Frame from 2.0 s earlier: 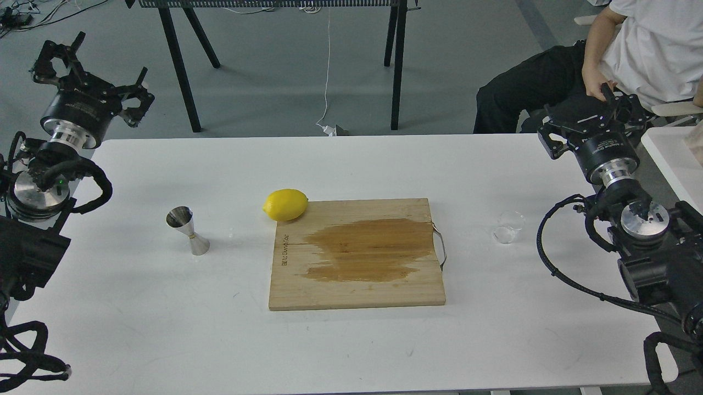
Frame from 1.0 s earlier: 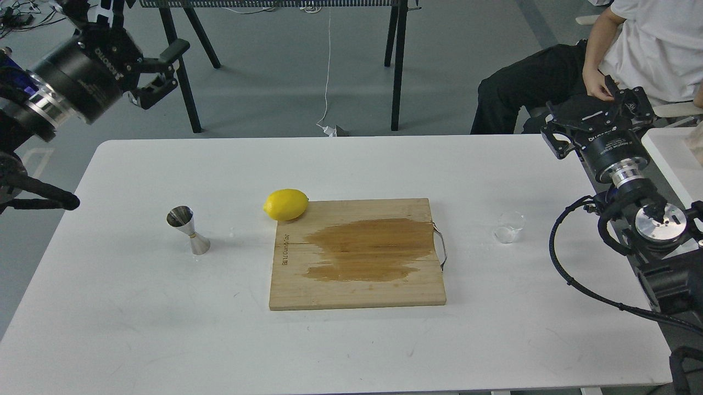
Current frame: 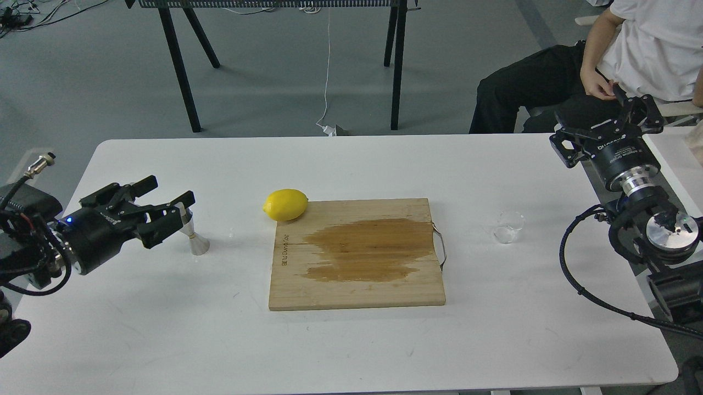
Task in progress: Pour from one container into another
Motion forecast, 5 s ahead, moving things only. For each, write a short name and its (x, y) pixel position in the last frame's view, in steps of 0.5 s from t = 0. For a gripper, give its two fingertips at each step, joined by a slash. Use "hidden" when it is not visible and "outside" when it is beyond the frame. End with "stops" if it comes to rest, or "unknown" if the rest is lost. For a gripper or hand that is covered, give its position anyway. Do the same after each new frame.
steel jigger: (188, 230) (188, 230) (188, 230) (188, 230) (188, 229) (192, 214) (277, 173) (349, 184) (373, 218) stops
robot's left gripper: (191, 199)/(156, 183) (169, 256)/(133, 240) (203, 249)/(172, 238) (210, 234)/(188, 227) (203, 231)/(193, 227) (196, 203)/(193, 201) (259, 121)/(257, 120) (381, 199)/(379, 198) (382, 226)/(380, 224) (378, 226)/(375, 222) (383, 228)/(374, 219)
robot's right gripper: (616, 86)/(561, 109) (601, 93)/(550, 119) (601, 90)/(549, 116) (604, 89)/(552, 116) (613, 83)/(559, 107) (614, 83)/(560, 107) (647, 76)/(588, 100) (682, 82)/(618, 102) (681, 83)/(618, 103) (675, 85)/(613, 105) (675, 85)/(613, 105)

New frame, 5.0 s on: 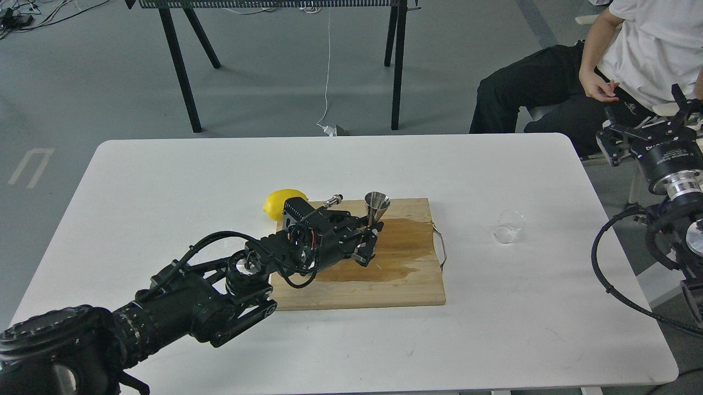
robot's left gripper: (383, 228)/(374, 219) (384, 227)/(374, 218) (384, 231)/(371, 219) (392, 244)/(365, 219) (347, 241)/(322, 215) (281, 187)/(250, 162) (201, 55)/(208, 91) (100, 29)/(151, 68) (103, 53)/(154, 86) (96, 29)/(149, 66) (93, 33)/(146, 69)
robot's right gripper: (675, 86)/(613, 105) (675, 86)/(612, 106) (674, 87)/(612, 107) (674, 87)/(612, 107) (677, 88)/(614, 109) outside/(647, 105) (675, 133)/(615, 153) (599, 200)/(550, 214) (576, 225)/(529, 233) (541, 228)/(498, 236) (531, 229)/(490, 237)

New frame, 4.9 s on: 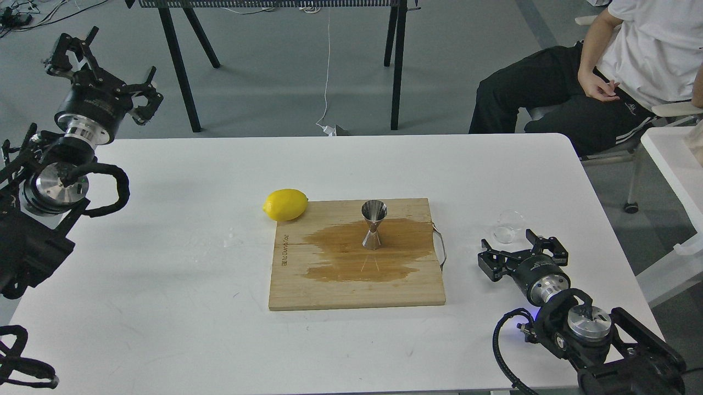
small clear glass cup: (509, 227) (509, 227) (509, 227) (508, 227) (492, 204) (459, 176) (433, 169) (406, 176) (393, 178) (386, 184) (382, 191)
robot's left gripper: (95, 32)/(148, 69) (91, 35)/(144, 72) (94, 37)/(146, 73) (92, 36)/(145, 72) (80, 32)/(134, 69) (75, 30)/(130, 67) (71, 30)/(126, 67) (70, 30)/(125, 67) (71, 34)/(126, 71) stops
robot's right gripper: (528, 230)/(487, 238) (530, 226)/(489, 233) (525, 220)/(494, 225) (516, 223)/(494, 226) (495, 202)/(479, 206) (465, 165)/(449, 175) (439, 156)/(426, 170) (406, 157)/(396, 173) (398, 162)/(392, 178) (392, 165)/(388, 181) (385, 173)/(385, 189)

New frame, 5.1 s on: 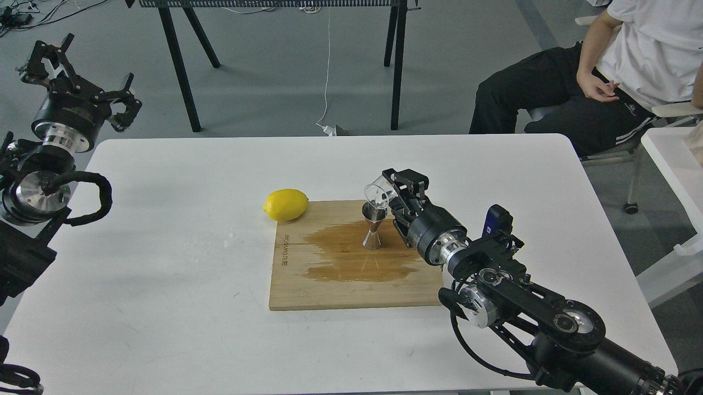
small clear glass cup: (381, 192) (382, 191) (375, 190) (371, 188) (375, 186) (379, 183) (382, 182) (411, 163) (465, 169) (517, 202) (506, 220)
robot's right gripper: (386, 172)/(385, 188) (387, 171)/(388, 186) (385, 167)/(387, 181) (373, 171)/(376, 184) (378, 167)/(382, 179) (379, 167)/(384, 179) (383, 167)/(388, 178) (417, 143)/(416, 159) (481, 157)/(468, 172) (526, 199)/(510, 206) (510, 218)/(493, 223)

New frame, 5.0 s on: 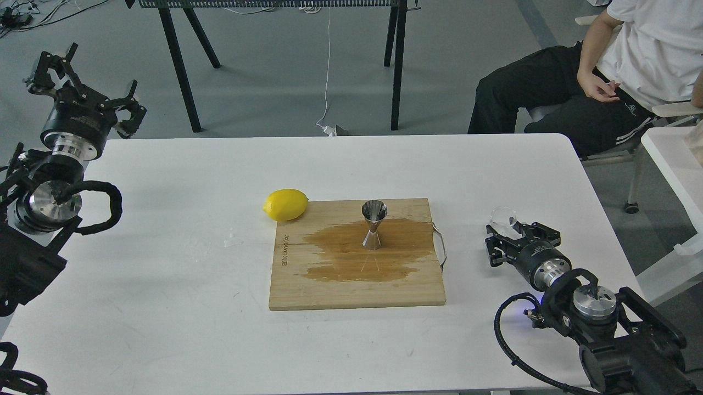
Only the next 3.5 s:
robot's right gripper: (510, 219)/(493, 224) (514, 221)/(492, 227) (519, 221)/(489, 229) (527, 219)/(489, 229) (521, 216)/(493, 223) (531, 221)/(494, 230) (536, 201)/(494, 213) (601, 82)/(545, 100)

